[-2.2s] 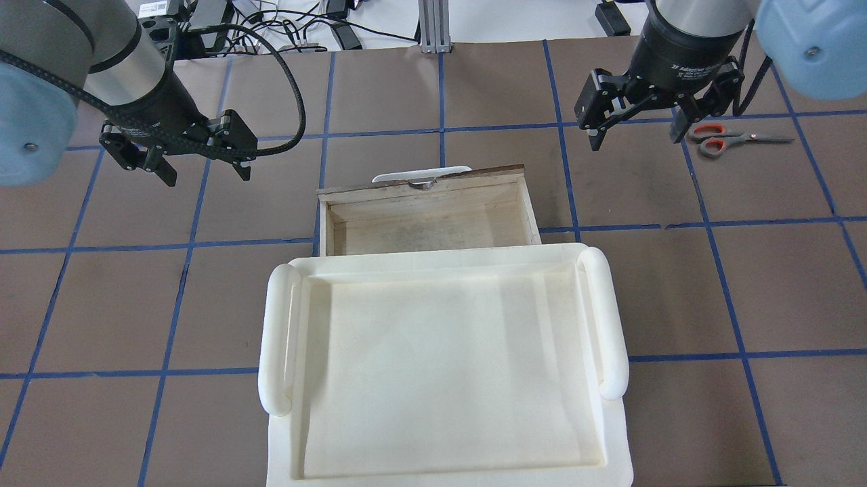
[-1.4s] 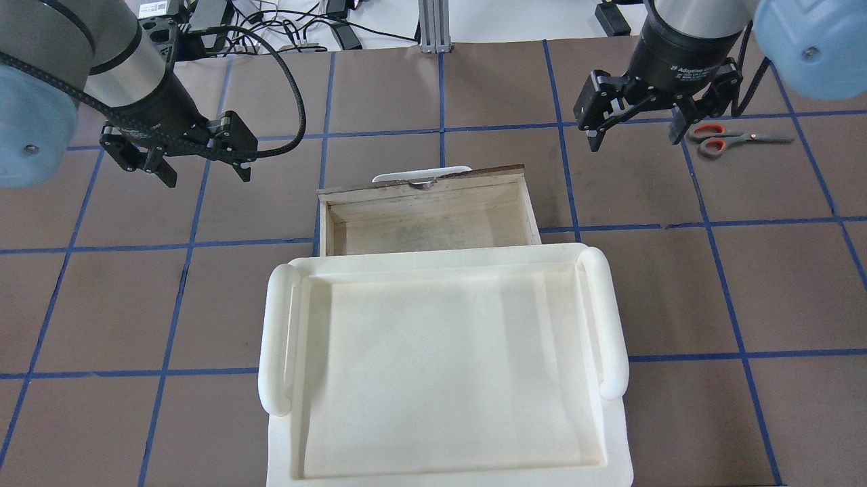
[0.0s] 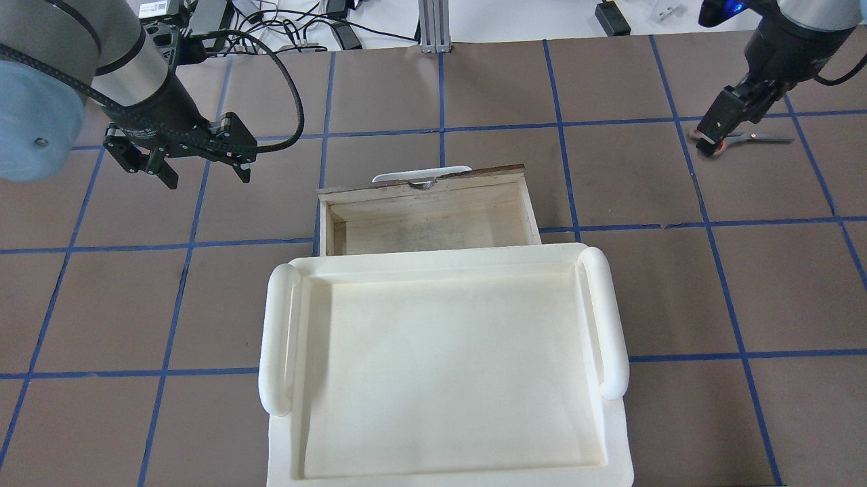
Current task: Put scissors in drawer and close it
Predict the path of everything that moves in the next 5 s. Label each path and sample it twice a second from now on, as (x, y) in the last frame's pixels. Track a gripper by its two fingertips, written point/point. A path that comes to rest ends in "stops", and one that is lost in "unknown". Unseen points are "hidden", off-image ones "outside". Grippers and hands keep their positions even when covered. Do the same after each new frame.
orange and grey scissors: (738, 139) (738, 139) (738, 139) (738, 139) (738, 139) (738, 140) (747, 134) (768, 111) (767, 83) (670, 94) (579, 132)
robot's right gripper: (710, 147)/(755, 116) (778, 155)/(783, 114) (778, 151)/(768, 109) (757, 150)/(749, 110) (753, 151)/(744, 113) (749, 146)/(743, 123) (751, 138)/(747, 123) (775, 113)/(770, 97) (780, 85)/(774, 65) (682, 96)/(675, 74) (543, 146)/(537, 125)

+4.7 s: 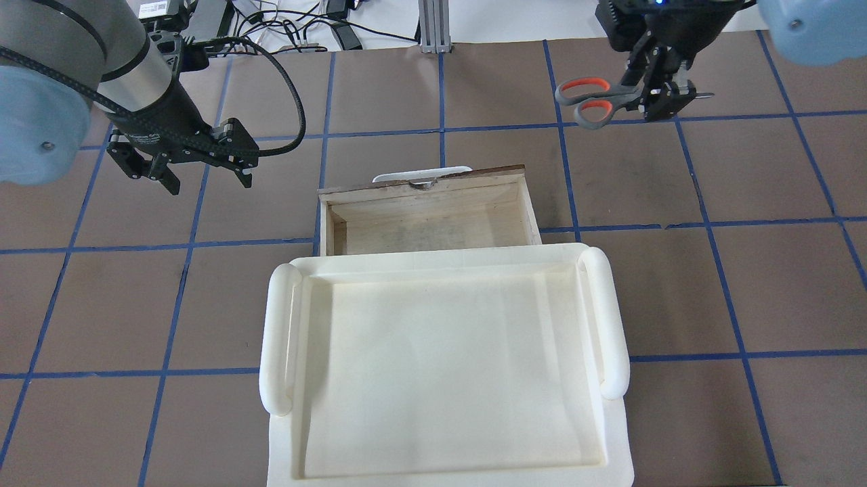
orange and grey scissors: (631, 101) (555, 147) (479, 192) (423, 226) (423, 227) (424, 228) (425, 229) (426, 231) (427, 236) (431, 242) (431, 242)
robot's right gripper: (633, 110)/(626, 88) (509, 170)/(501, 149) (438, 216)/(431, 196) (427, 229)/(422, 210) (428, 230)/(422, 211) (428, 227)/(424, 208) (428, 229)/(424, 210) (431, 237)/(428, 218) (433, 242)/(430, 222) (433, 249)/(429, 213) (438, 229)/(433, 176)

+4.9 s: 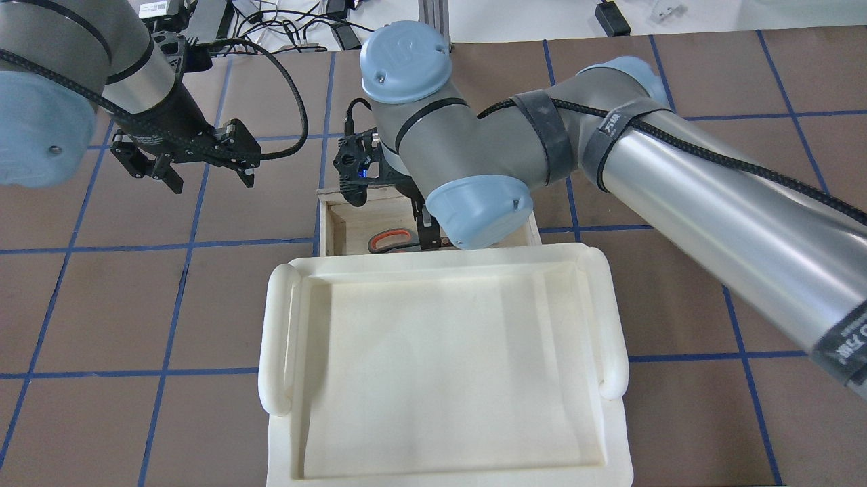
robot's left gripper: (184, 188)/(250, 183) (184, 188)/(250, 182) (179, 182)/(245, 176) (181, 166)/(246, 159) (177, 152)/(242, 145) (166, 143)/(234, 136) (167, 143)/(235, 136) (171, 143)/(238, 136) (200, 111)/(263, 105) (274, 104)/(329, 101) (339, 129)/(389, 123)
robot's right gripper: (436, 237)/(430, 184) (504, 153)/(509, 94) (621, 114)/(646, 50) (624, 114)/(685, 70) (596, 125)/(676, 116) (592, 146)/(673, 147) stops

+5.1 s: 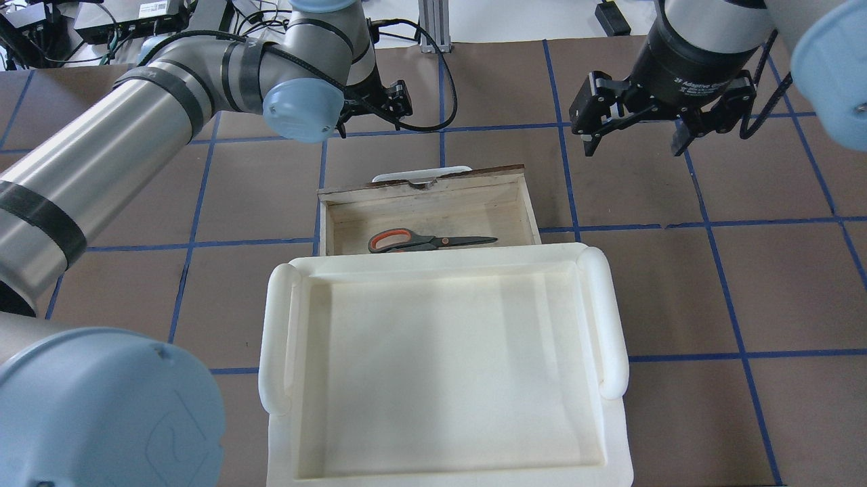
orange and grey scissors: (431, 242) (431, 242) (431, 242) (431, 242) (431, 247) (431, 252) (432, 263) hidden hidden hidden hidden
wooden drawer with white handle: (428, 218) (428, 218) (428, 218) (428, 218) (428, 223) (428, 228) (429, 239) (432, 250) (435, 266) (437, 278) (438, 287)
robot's left gripper: (345, 133)/(395, 126) (367, 160)/(414, 150) (366, 176)/(414, 166) (369, 184)/(418, 173) (366, 188)/(416, 178) (364, 194)/(415, 183) (362, 204)/(414, 193) (362, 214)/(415, 205) (363, 229)/(416, 220) (370, 242)/(424, 235) (370, 255)/(425, 247)

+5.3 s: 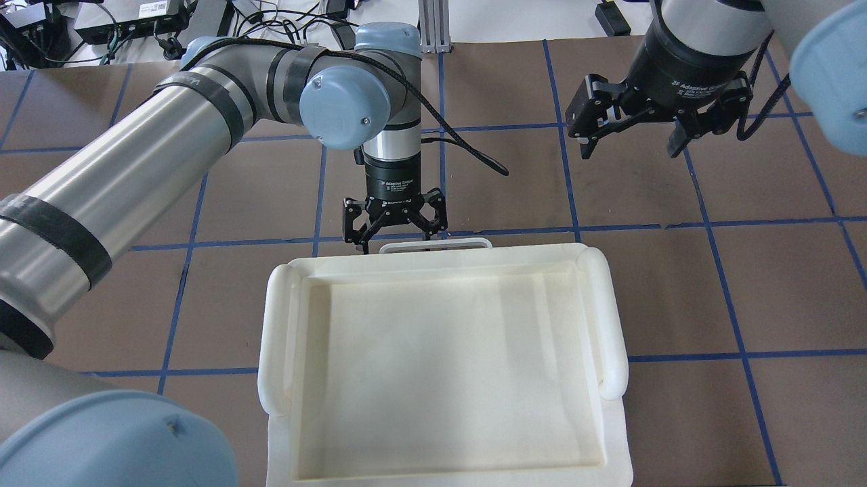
robot's left gripper: (368, 263)/(423, 255) (374, 277)/(429, 268) (372, 285)/(428, 276) (370, 282)/(426, 273) (365, 243)/(419, 232) (337, 177)/(392, 164) (280, 128)/(335, 120) (178, 90)/(239, 87) (144, 83)/(211, 83) (150, 119)/(218, 117) (167, 126)/(234, 119)
robot's right gripper: (589, 151)/(669, 149) (589, 151)/(669, 149) (589, 151)/(669, 149) (589, 150)/(669, 149) (589, 150)/(669, 148) (589, 149)/(669, 147) (591, 144)/(671, 142) (598, 129)/(679, 128) (602, 115)/(684, 114) stops

